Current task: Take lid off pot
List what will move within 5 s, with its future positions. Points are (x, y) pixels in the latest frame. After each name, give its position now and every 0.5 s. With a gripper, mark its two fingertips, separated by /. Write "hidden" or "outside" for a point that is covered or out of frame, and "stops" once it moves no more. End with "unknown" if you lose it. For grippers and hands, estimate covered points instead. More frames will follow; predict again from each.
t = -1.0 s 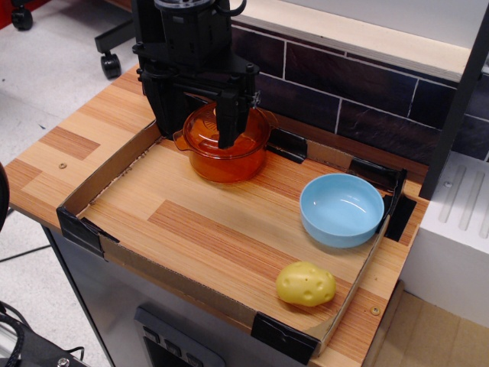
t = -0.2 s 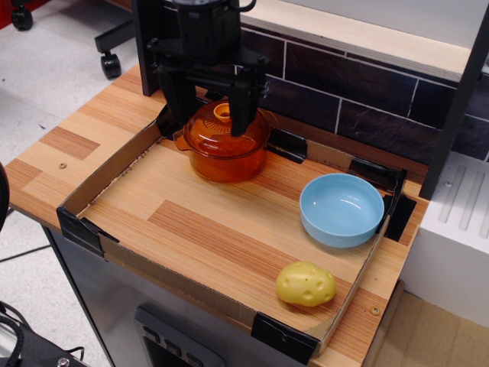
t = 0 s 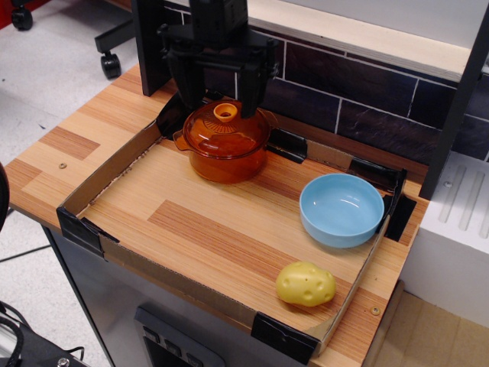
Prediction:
orange transparent lid: (226, 130) (226, 130) (226, 130) (226, 130) (226, 131) (224, 133) (215, 126) (189, 170) (199, 205) (206, 238) (206, 238)
black robot gripper: (192, 106)/(248, 117) (196, 103)/(251, 114) (201, 99)/(254, 110) (205, 110)/(249, 120) (212, 118)/(238, 124) (207, 120)/(234, 126) (194, 108)/(222, 115) (170, 154)/(197, 164) (181, 187)/(207, 199) (180, 204)/(217, 224) (170, 196)/(220, 221)

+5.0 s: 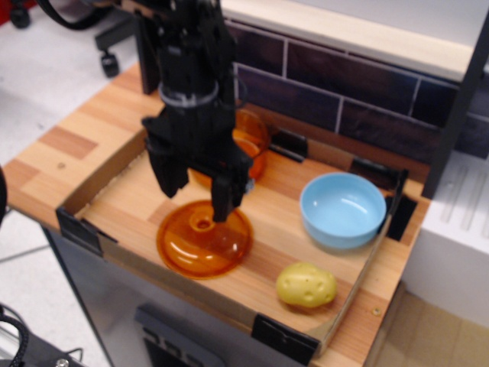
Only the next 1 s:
black robot gripper: (170, 196)/(220, 221) (165, 170)/(213, 195) (164, 165)/(212, 190)

